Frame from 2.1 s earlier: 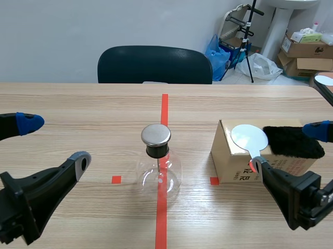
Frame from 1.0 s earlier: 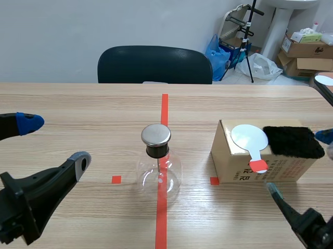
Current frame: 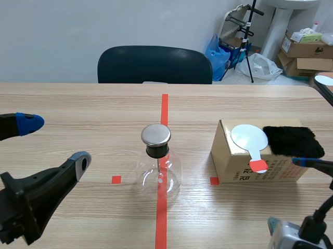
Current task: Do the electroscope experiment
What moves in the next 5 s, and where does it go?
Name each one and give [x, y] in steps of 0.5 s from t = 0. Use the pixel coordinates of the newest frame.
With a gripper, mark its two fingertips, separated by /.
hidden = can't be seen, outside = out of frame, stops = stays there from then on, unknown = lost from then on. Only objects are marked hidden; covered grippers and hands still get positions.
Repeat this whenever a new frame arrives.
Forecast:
robot's right gripper: [271, 223]/[294, 169] [254, 194]/[276, 155] [246, 185]/[265, 149] [245, 176]/[265, 140] [244, 177]/[264, 141] [251, 167]/[259, 153] [255, 161]/[255, 160] stops

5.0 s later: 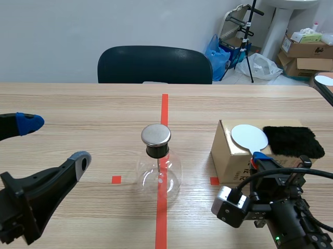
white round paddle with red-taped handle: [251, 144] [251, 144] [251, 144] [251, 144] [252, 144] [246, 138] [233, 128] [223, 121] [221, 123] [220, 123] [218, 125]
robot's left gripper: [46, 124]/[88, 154] [46, 124]/[88, 154] [46, 124]/[88, 154] [46, 124]/[88, 154] [69, 157]/[69, 157] [91, 192]/[91, 192] [108, 181]/[108, 181] [125, 185]/[125, 185] [129, 181]/[129, 181] [132, 181]/[132, 181] [133, 181]/[133, 181]
robot's right gripper: [255, 161]/[255, 160] [255, 161]/[255, 160] [255, 161]/[255, 160] [255, 161]/[255, 160] [255, 161]/[255, 160] [259, 143]/[260, 142] [224, 128]/[224, 127] [225, 142]/[225, 141] [223, 143]/[223, 143] [221, 144]/[221, 143] [221, 145]/[221, 144]

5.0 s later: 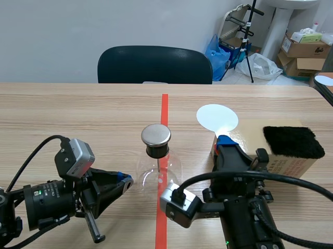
white round paddle with red-taped handle: [218, 125] [218, 125] [218, 125] [218, 125] [218, 125] [218, 125] [217, 125] [211, 125] [195, 128] [173, 133] [162, 135]
robot's right gripper: [221, 145]/[221, 144] [221, 145]/[221, 144] [221, 145]/[221, 144] [221, 145]/[221, 144] [221, 145]/[221, 144] [221, 145]/[221, 144] [221, 145]/[221, 144] [221, 145]/[221, 144] [191, 150]/[191, 149] [171, 157]/[171, 156] [171, 157]/[171, 156]

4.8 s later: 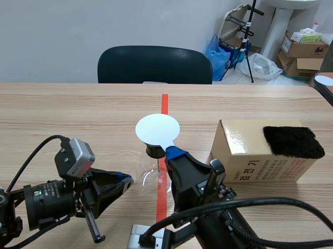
white round paddle with red-taped handle: [160, 136] [165, 134] [170, 133] [185, 130] [201, 128] [218, 126] [185, 129] [158, 137] [158, 137] [167, 134] [179, 131]
robot's right gripper: [171, 157]/[171, 156] [171, 157]/[171, 156] [176, 155]/[176, 154] [209, 146]/[210, 145] [231, 145]/[231, 144] [228, 145]/[228, 144] [191, 150]/[191, 149] [169, 158]/[169, 157] [169, 158]/[169, 157] [169, 158]/[169, 157] [192, 149]/[192, 149]

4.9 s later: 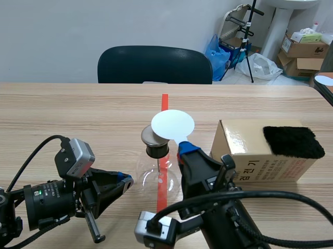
white round paddle with red-taped handle: [175, 131] [197, 129] [220, 127] [233, 126] [233, 126] [233, 126] [232, 126] [231, 126] stops
robot's right gripper: [184, 152]/[184, 151] [220, 145]/[220, 144] [234, 145]/[234, 144] [234, 145]/[234, 144] [234, 145]/[234, 144] [234, 145]/[234, 144] [233, 145]/[233, 144] [231, 145]/[232, 144] stops

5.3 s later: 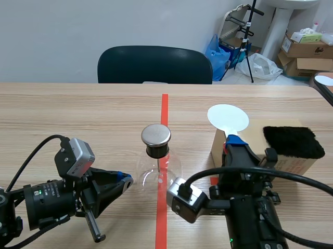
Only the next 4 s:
white round paddle with red-taped handle: [229, 126] [266, 127] [291, 136] [296, 150] [298, 150] [300, 150] [302, 149] [296, 150] [292, 153]
robot's left gripper: [132, 180]/[132, 180] [132, 180]/[132, 180] [124, 177]/[124, 177] [60, 181]/[60, 181] [40, 183]/[41, 203] [39, 156]/[41, 236] [39, 153]/[41, 232] stops
robot's right gripper: [230, 144]/[230, 143] [272, 146]/[272, 145] [302, 164]/[302, 164] [304, 170]/[305, 170] [306, 176]/[307, 175] [314, 170]/[314, 169] [315, 170]/[315, 170] [316, 171]/[316, 171] [303, 176]/[304, 175]

